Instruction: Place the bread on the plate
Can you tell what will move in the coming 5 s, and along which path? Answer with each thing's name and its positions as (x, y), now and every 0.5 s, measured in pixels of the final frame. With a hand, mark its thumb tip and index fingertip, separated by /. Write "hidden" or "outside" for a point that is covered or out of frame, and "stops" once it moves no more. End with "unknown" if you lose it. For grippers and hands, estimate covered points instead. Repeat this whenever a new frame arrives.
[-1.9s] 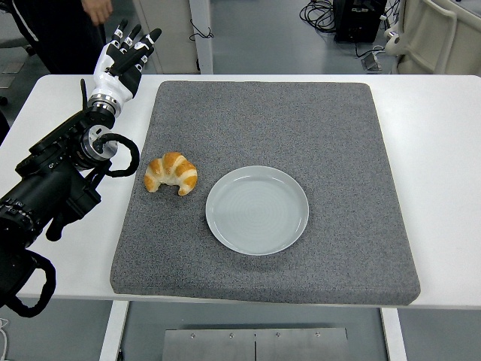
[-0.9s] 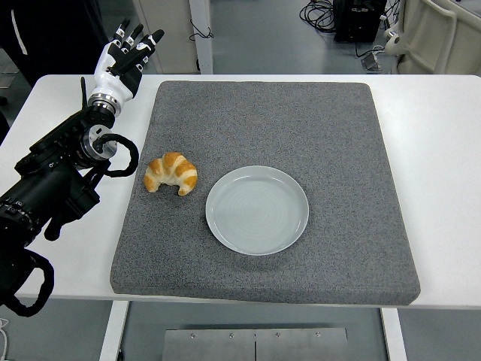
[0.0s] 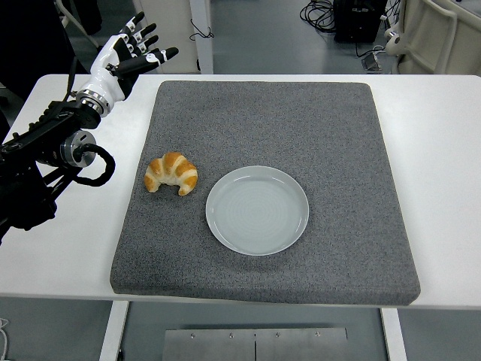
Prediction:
croissant: (171, 172) (171, 172) (171, 172) (171, 172) (171, 172) (171, 172) (171, 172) (171, 172) (171, 172) (169, 159) (167, 117)
black and white robot hand: (177, 50)/(143, 14) (195, 87)/(166, 31) (184, 134)/(176, 68) (175, 175)/(186, 106) (167, 191)/(187, 125) (168, 187)/(185, 123) (178, 190)/(195, 128) (178, 190)/(199, 137) (179, 189)/(197, 155) (177, 174)/(193, 149) (176, 133)/(192, 106)

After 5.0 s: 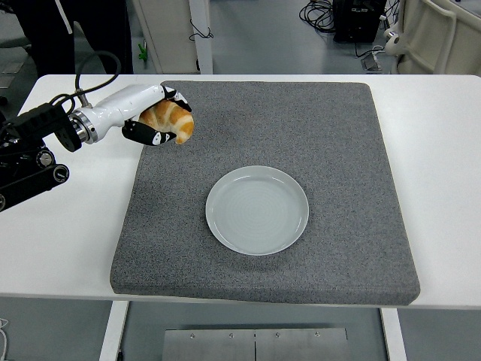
croissant: (166, 120) (180, 86) (226, 81) (257, 98) (257, 135) (258, 165) (257, 179) (257, 193) (260, 205) (260, 207) (260, 201)
black and white robot hand: (175, 136)/(191, 110) (188, 103)/(206, 75) (233, 100)/(258, 71) (262, 117)/(292, 90) (262, 151)/(292, 129) (263, 179)/(291, 160) (261, 193)/(287, 175) (260, 205)/(286, 188) (262, 216)/(288, 200) (262, 219)/(287, 202) (263, 216)/(301, 176)

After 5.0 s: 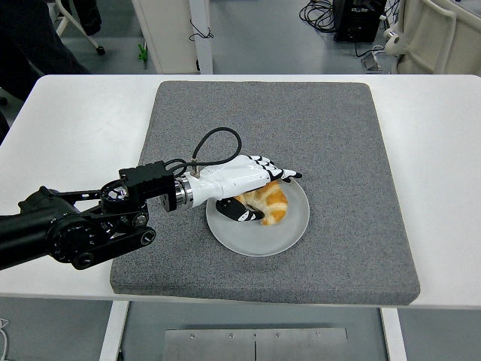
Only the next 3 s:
black and white robot hand: (263, 216)/(301, 176) (262, 201)/(300, 140) (267, 173)/(291, 98) (265, 136)/(267, 57) (234, 97)/(216, 28) (234, 77)/(202, 24) (213, 46)/(172, 9)

